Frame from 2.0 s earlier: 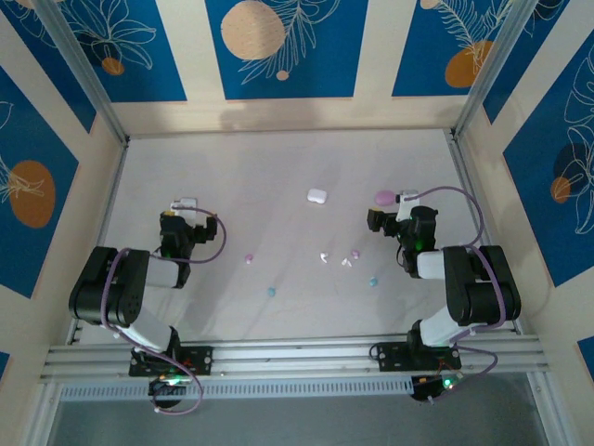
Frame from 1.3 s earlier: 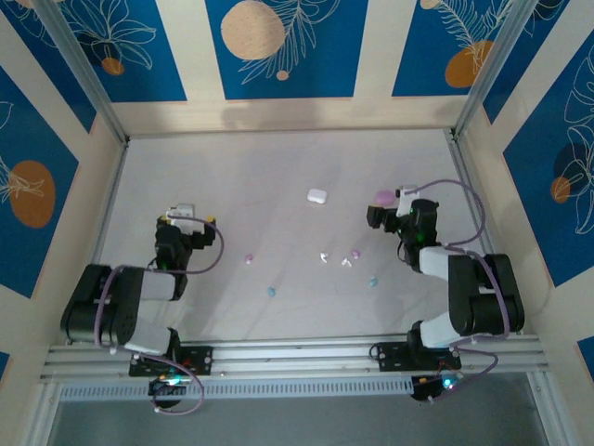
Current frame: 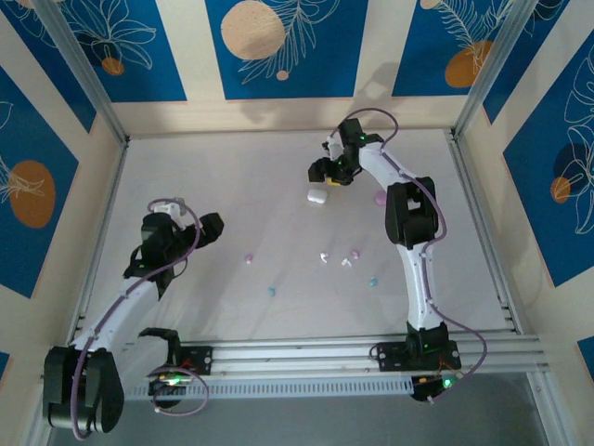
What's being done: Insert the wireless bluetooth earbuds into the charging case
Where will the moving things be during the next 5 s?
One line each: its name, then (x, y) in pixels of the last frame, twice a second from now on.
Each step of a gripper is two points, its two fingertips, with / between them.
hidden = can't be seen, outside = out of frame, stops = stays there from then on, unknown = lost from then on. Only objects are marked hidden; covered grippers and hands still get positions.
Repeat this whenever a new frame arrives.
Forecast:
white charging case: (317, 196) (315, 199) (310, 205) (308, 206) (309, 205) (310, 204) (309, 204) (300, 197) (288, 198) (284, 202) (281, 204)
robot's left gripper: (192, 227)/(218, 217) (194, 229)/(219, 219) (194, 228)/(219, 219) (194, 230)/(218, 220) (193, 230)/(218, 221) (193, 230)/(218, 220) (194, 230)/(219, 220) (205, 225)/(222, 218) (244, 204)/(257, 205) (275, 209)/(286, 214) (280, 208)/(287, 211)
robot's right gripper: (310, 181)/(327, 183) (306, 189)/(321, 189) (300, 208)/(315, 202) (301, 210)/(317, 202) (302, 208)/(318, 202) (305, 208)/(320, 202) (305, 208)/(319, 201) (302, 214)/(311, 207) (291, 213)/(295, 199) (285, 212)/(288, 197) (284, 215)/(286, 200)

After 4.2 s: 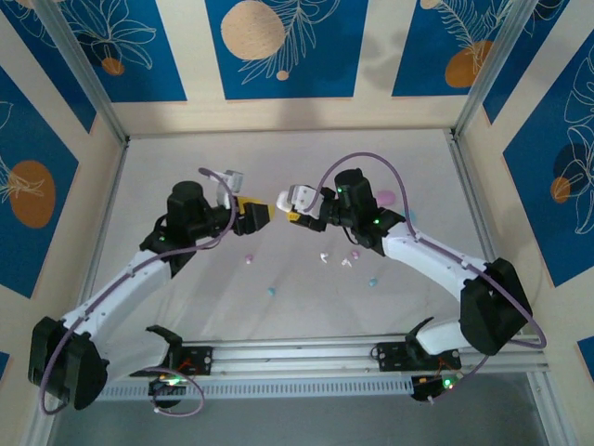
white charging case: (285, 201) (283, 203) (281, 205) (282, 205) (280, 203) (276, 197) (278, 200) (279, 201) (277, 201) (270, 203) (264, 204)
robot's left gripper: (262, 203)/(274, 208) (277, 207)/(286, 212) (281, 209)/(287, 212) (282, 209)/(288, 212) (278, 211)/(282, 214) (277, 199)/(280, 203) (281, 202)/(283, 207) (281, 203)/(284, 208) (283, 205)/(285, 210) (277, 202)/(280, 206) (268, 207)/(271, 212)
robot's right gripper: (289, 212)/(292, 197) (285, 214)/(287, 199) (284, 216)/(286, 201) (285, 217)/(287, 202) (301, 202)/(310, 182) (296, 203)/(300, 195) (287, 204)/(292, 198) (284, 202)/(290, 196) (283, 192)/(290, 186) (316, 174)/(337, 167) (328, 224)/(345, 227)

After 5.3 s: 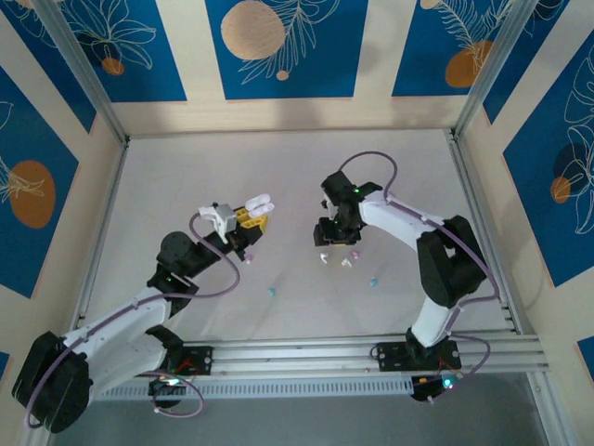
white charging case: (260, 205) (254, 208) (255, 209) (255, 209) (255, 210) (256, 211) (263, 208) (283, 204) (287, 203) (291, 202) hidden
white earbud: (324, 256) (324, 256) (324, 256) (324, 257) (326, 257) (325, 257) hidden (320, 200) hidden hidden hidden
robot's left gripper: (262, 211)/(266, 215) (256, 213)/(260, 218) (256, 214)/(260, 218) (257, 214)/(260, 219) (257, 215)/(261, 220) (257, 216)/(261, 220) (264, 214)/(268, 218) (285, 210)/(288, 215) (294, 206)/(298, 211) stops
robot's right gripper: (321, 244)/(336, 243) (320, 253)/(334, 251) (319, 253)/(330, 251) (322, 254)/(330, 252) (320, 255)/(331, 253) (321, 255)/(329, 253) (322, 223)/(330, 223) (318, 189)/(325, 190) (295, 189)/(300, 189) (282, 199)/(289, 199) (281, 199)/(288, 197)

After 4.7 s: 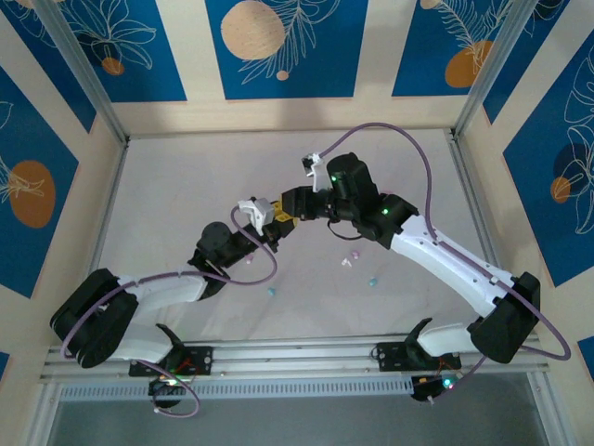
white charging case: hidden hidden hidden hidden (288, 197) (288, 196) (288, 195) (288, 196) (288, 196) (282, 200) (277, 203)
robot's left gripper: (294, 205)/(298, 210) (293, 204)/(297, 209) (293, 203)/(297, 207) (292, 202)/(296, 207) (292, 202)/(296, 206) (291, 201)/(295, 205) (291, 200)/(295, 204) (291, 201)/(295, 205) (291, 201)/(295, 206) (284, 207)/(288, 211) (277, 211)/(281, 216)
robot's right gripper: (280, 200)/(287, 199) (280, 197)/(287, 195) (281, 194)/(288, 192) (281, 193)/(288, 191) (282, 192)/(289, 190) (283, 196)/(290, 193) (283, 198)/(291, 195) (284, 201)/(294, 196) (285, 199)/(296, 194) (343, 185)/(359, 185) (338, 255)/(352, 256)

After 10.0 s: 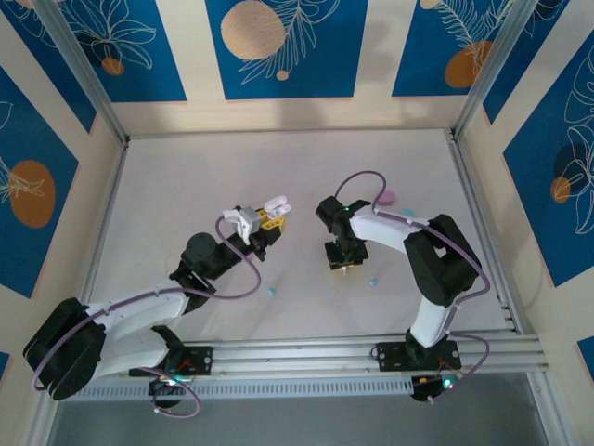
robot's right gripper: (338, 267)/(349, 264) (339, 266)/(349, 264) (339, 268)/(349, 266) (339, 268)/(349, 266) (338, 262)/(347, 260) (322, 211)/(331, 208) (295, 197)/(303, 193) (286, 200)/(294, 196) (287, 206)/(295, 201) (287, 209)/(296, 202) (287, 209)/(301, 201)

